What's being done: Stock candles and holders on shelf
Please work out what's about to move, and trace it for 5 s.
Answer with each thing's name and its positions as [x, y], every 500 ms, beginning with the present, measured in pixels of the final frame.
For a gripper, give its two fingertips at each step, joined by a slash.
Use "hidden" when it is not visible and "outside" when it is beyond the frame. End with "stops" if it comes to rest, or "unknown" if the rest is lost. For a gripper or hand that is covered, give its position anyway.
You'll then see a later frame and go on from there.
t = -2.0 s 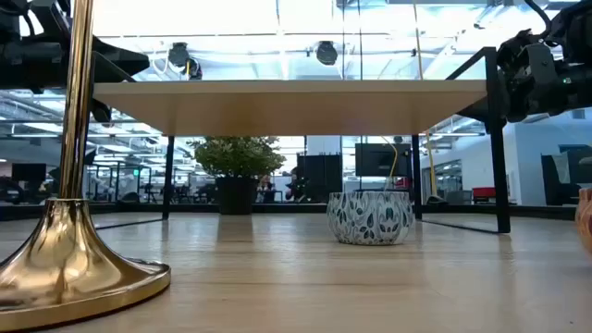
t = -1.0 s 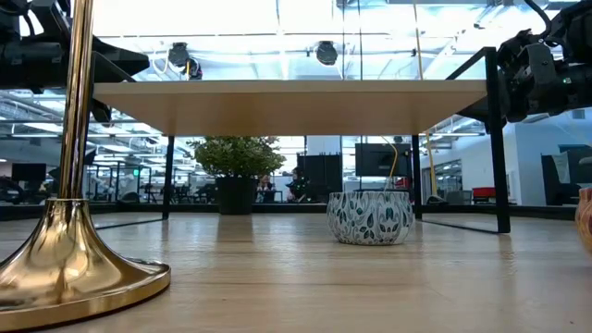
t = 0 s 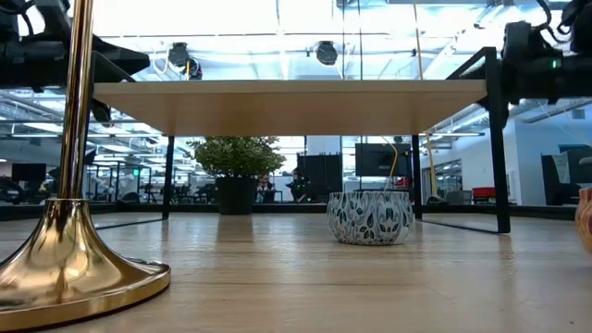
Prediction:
robot's left gripper: [162, 60]/[161, 57] [128, 35]/[126, 31] outside outside outside outside outside outside outside outside outside
robot's right gripper: [441, 86]/[441, 87] [453, 62]/[453, 62] [462, 67]/[462, 67] outside outside outside outside outside outside outside/[537, 19] outside

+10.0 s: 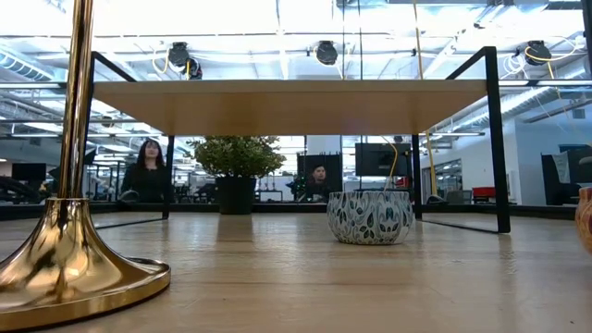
gold candlestick holder: [72, 190] [72, 190] [72, 190] [73, 188] [88, 151] hidden hidden hidden hidden hidden hidden

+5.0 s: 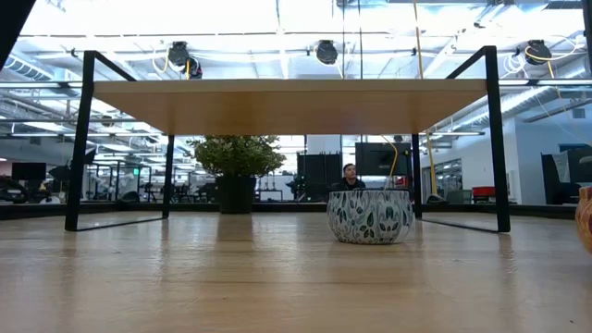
gold candlestick holder: hidden hidden hidden hidden [297, 30] [291, 43] [288, 51] [292, 55] [297, 57] stops
robot's right gripper: outside outside outside outside [292, 3]/[293, 4] [287, 37]/[288, 37] [286, 46]/[287, 46] [290, 58]/[291, 58] [290, 60]/[294, 62] [288, 58]/[296, 63] [287, 47]/[297, 54]

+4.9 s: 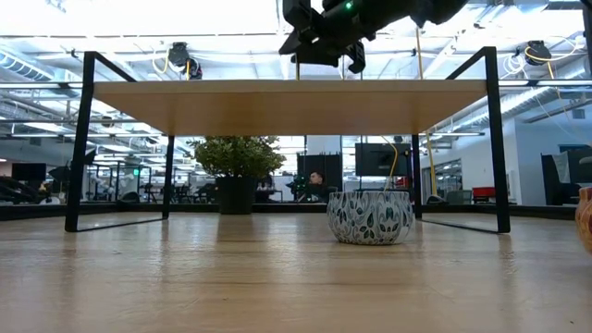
robot's left gripper: outside outside outside outside outside outside outside [380, 80]/[412, 61] [345, 91]/[413, 53] [360, 164]/[455, 126] [333, 176]/[431, 146]
robot's right gripper: [286, 51]/[296, 58] [298, 21]/[309, 30] outside/[340, 12] outside outside outside outside outside outside outside outside

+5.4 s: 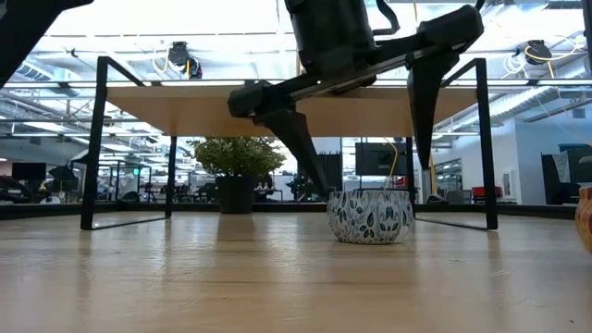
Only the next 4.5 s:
leaf-patterned mosaic candle holder: [370, 217] [370, 217] [370, 217] [374, 217] [374, 217] [374, 217] [375, 217] [378, 216] [382, 215] [384, 215]
robot's left gripper: [337, 177]/[424, 152] [336, 177]/[422, 154] [336, 177]/[421, 153] [340, 198]/[431, 174] [339, 200]/[430, 177] [340, 199]/[429, 177] [342, 199]/[429, 177] [353, 200]/[414, 185] [365, 196]/[430, 178] [392, 149]/[444, 127]

